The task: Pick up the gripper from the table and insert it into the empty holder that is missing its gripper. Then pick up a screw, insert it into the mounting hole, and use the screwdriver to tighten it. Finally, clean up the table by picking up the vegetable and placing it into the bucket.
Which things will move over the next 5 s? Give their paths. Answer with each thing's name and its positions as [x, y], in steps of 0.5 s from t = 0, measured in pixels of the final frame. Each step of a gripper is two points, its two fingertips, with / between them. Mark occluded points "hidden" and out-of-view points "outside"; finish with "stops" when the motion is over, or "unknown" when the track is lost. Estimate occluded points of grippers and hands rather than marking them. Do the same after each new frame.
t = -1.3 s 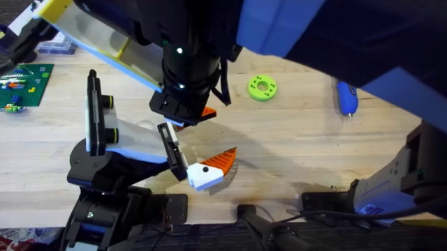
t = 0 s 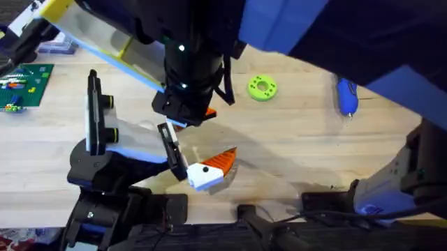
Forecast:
left gripper: [217, 113]/[237, 147] [217, 113]/[237, 147] [217, 113]/[237, 147] [217, 113]/[237, 147] [217, 113]/[237, 147] [217, 113]/[237, 147] [217, 113]/[237, 147] [217, 113]/[237, 147] [217, 112]/[236, 147] [214, 107]/[235, 141] [213, 104]/[236, 141]
right gripper: [179, 127]/[182, 121] [179, 127]/[182, 121] [179, 127]/[182, 121] [178, 126]/[181, 120] [178, 125]/[181, 119] [178, 125]/[181, 119] [178, 125]/[181, 119] [178, 125]/[181, 119] [176, 128]/[184, 110] [175, 131]/[187, 99] [189, 116]/[205, 77]

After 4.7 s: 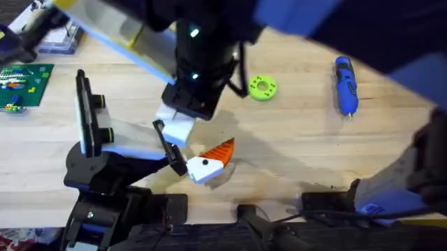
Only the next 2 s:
small black screw: hidden [177, 107] [182, 116] [187, 126] [192, 135]
left gripper: [213, 104]/[235, 137] [212, 105]/[236, 143] [218, 114]/[233, 141] [223, 124]/[231, 138] [228, 133]/[228, 136]
right gripper: [175, 132]/[188, 94] [198, 105]/[217, 66] [213, 118]/[233, 76] [227, 131]/[250, 86] [241, 144]/[267, 96]

